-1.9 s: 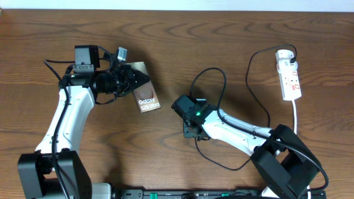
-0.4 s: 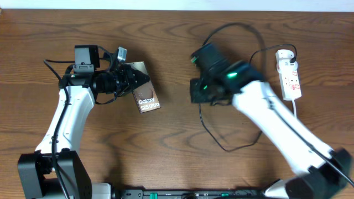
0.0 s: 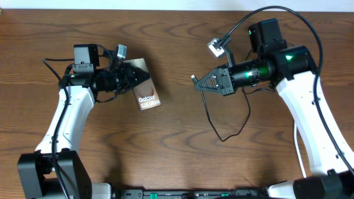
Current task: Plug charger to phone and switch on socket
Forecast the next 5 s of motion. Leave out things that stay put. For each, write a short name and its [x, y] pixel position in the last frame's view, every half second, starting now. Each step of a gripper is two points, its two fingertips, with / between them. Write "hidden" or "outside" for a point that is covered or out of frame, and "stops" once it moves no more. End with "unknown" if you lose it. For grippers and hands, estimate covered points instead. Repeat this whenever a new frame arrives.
Galaxy smartphone: [143, 84] [138, 74] [126, 53] [126, 53] [124, 49] [124, 46] [129, 45] stops
black charging cable: [245, 97] [244, 98] [238, 103] [237, 102] [237, 102] [236, 101] [236, 101] [235, 100] [234, 99] stops
robot's left gripper: [148, 76]/[148, 75] [143, 63]/[143, 63] [132, 42]/[132, 42] [131, 42]/[131, 42] [130, 38]/[130, 38] [130, 36]/[131, 35] [135, 34]/[135, 34] stops
robot's right gripper: [195, 87]/[195, 87] [180, 92]/[180, 92] [162, 93]/[162, 93] [158, 90]/[158, 90] [156, 90]/[156, 90] [156, 89]/[156, 89] [154, 88]/[154, 88] [152, 85]/[152, 85] [151, 81]/[151, 81] [151, 80]/[151, 80] [146, 81]/[146, 81]

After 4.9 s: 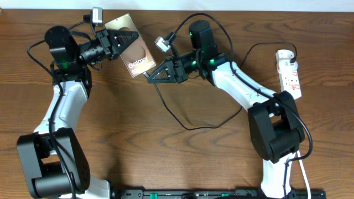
Galaxy smartphone: [131, 45] [123, 44] [121, 44] [126, 44] [126, 45] [126, 45] [126, 45] [127, 44] [128, 42] [129, 41] [128, 39]
robot's left gripper: [136, 34]/[136, 34] [133, 34]/[133, 34] [124, 32]/[124, 32] [132, 34]/[132, 33] [132, 34]/[132, 34] [132, 34]/[132, 33] [132, 34]/[132, 34] [132, 34]/[132, 33] [131, 33]/[131, 33] [137, 31]/[137, 31] [136, 30]/[136, 29]

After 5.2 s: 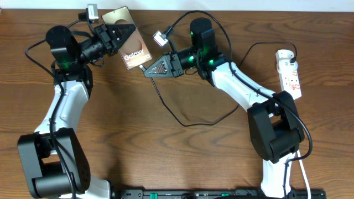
Galaxy smartphone: [127, 38] [125, 34] [120, 34] [107, 33] [94, 33] [86, 33] [87, 34] [87, 34] [92, 35] [103, 36] [114, 37]
black charging cable: [231, 95] [229, 92] [231, 92] [238, 97] [245, 101] [249, 105] [249, 109] [244, 102] [239, 97] [233, 96] [227, 94]
robot's left gripper: [134, 27]/[134, 27] [130, 23]/[130, 22] [131, 23]/[131, 23] [93, 17]/[93, 17] [91, 20]/[91, 19] [92, 20]/[92, 20] [93, 22]/[93, 21] [93, 22]/[93, 22] [95, 22]/[95, 22] [115, 24]/[115, 23] [127, 26]/[127, 25]
robot's right gripper: [145, 74]/[145, 74] [143, 69]/[143, 69] [141, 64]/[141, 64] [151, 70]/[151, 70] [196, 93]/[196, 93] [212, 100]/[212, 100] [210, 112]/[210, 112] [207, 105]/[207, 105] [161, 77]/[161, 77] [144, 86]/[144, 86] [143, 83]/[143, 83]

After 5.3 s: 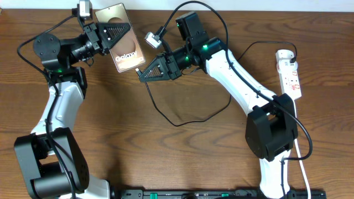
Galaxy smartphone: [120, 38] [122, 36] [122, 35] [121, 34] [120, 32] [117, 30] [116, 30] [115, 29] [112, 27] [111, 26] [110, 25]
black charging cable: [224, 93] [223, 93] [223, 92] [223, 91] [223, 90] [222, 89] [222, 89] [222, 88] [221, 86] stops
robot's left gripper: [128, 26]/[128, 26] [130, 25]/[130, 25] [129, 24]/[129, 24] [129, 23]/[129, 23] [127, 20]/[127, 20] [124, 18]/[124, 18] [125, 20]/[125, 20] [123, 19]/[123, 19] [119, 15]/[119, 15] stops
robot's right gripper: [141, 79]/[141, 79] [138, 79]/[138, 79] [138, 77]/[138, 77] [140, 74]/[140, 74] [139, 71]/[139, 71] [138, 68]/[138, 68] [138, 69]/[138, 69] [137, 67]/[137, 67] [135, 62]/[135, 62] [134, 59]/[134, 59] [133, 58]/[133, 58]

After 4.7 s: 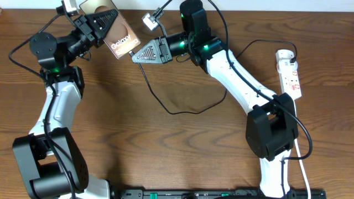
Galaxy smartphone: [110, 25] [110, 25] [111, 32] [107, 57] [114, 96] [124, 110] [129, 110] [134, 109] stops
black charging cable: [221, 85] [221, 85] [220, 89] [221, 98] [228, 113] [233, 119] [237, 120] [240, 121] stops
robot's left gripper: [117, 13]/[117, 13] [117, 13]/[117, 13] [129, 25]/[129, 24] [110, 57]/[110, 57] [115, 90]/[116, 89] [125, 105]/[126, 105] [122, 108]/[129, 104] [120, 117]/[131, 110] [104, 100]/[124, 92] [102, 102]/[124, 97] [102, 104]/[124, 98]
robot's right gripper: [134, 59]/[134, 59] [134, 58]/[134, 58] [132, 49]/[137, 47] [139, 53]/[151, 56] [158, 76]/[178, 76] [164, 80]/[185, 78] [164, 80]/[185, 78] [164, 80]/[185, 78] [237, 44]/[266, 50] [328, 47]/[350, 63] [282, 62]/[299, 71]

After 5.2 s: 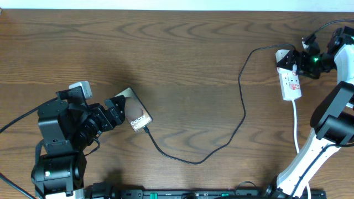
robot's right gripper: [278, 64]/[296, 72] [280, 63]/[299, 71] [276, 61]/[296, 68] [275, 62]/[295, 69] [275, 65]/[294, 72] [273, 63]/[292, 71] [273, 64]/[292, 71] [273, 64]/[293, 71] [268, 66]/[288, 75] [276, 63]/[294, 73] [278, 63]/[296, 73]

